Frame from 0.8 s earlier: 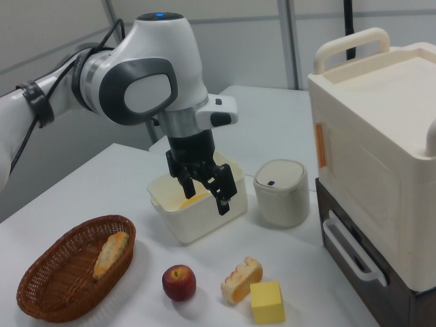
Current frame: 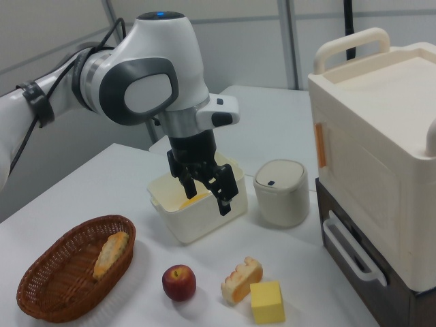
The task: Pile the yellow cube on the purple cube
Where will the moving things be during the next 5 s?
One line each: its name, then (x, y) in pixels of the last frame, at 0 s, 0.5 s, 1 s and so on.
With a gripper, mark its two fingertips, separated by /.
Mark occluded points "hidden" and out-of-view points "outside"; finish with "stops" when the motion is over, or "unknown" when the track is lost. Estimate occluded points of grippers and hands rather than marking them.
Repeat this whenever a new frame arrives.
yellow cube: (267, 302) (267, 302) (267, 302) (267, 302) (267, 302) (267, 302) (267, 302) (267, 302) (272, 303) (280, 305) (288, 307)
gripper: (226, 213)/(195, 198) (225, 212)/(194, 198) (226, 212)/(194, 199) (225, 214)/(192, 201) (229, 230)/(195, 216) (253, 261)/(214, 251) (276, 281)/(236, 275) (284, 296)/(244, 291) (284, 303)/(253, 300) (281, 287)/(256, 285) (302, 309)/(273, 304)

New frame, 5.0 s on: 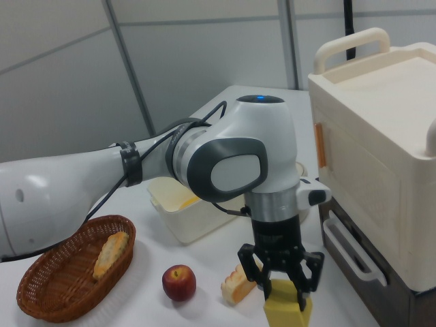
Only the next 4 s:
yellow cube: (288, 307) (289, 318) (289, 326) hidden hidden hidden hidden hidden hidden
gripper: (300, 307)/(271, 302) (308, 316)/(277, 309) outside outside outside outside (284, 276)/(239, 264) (235, 219)/(199, 213) (226, 213)/(193, 204)

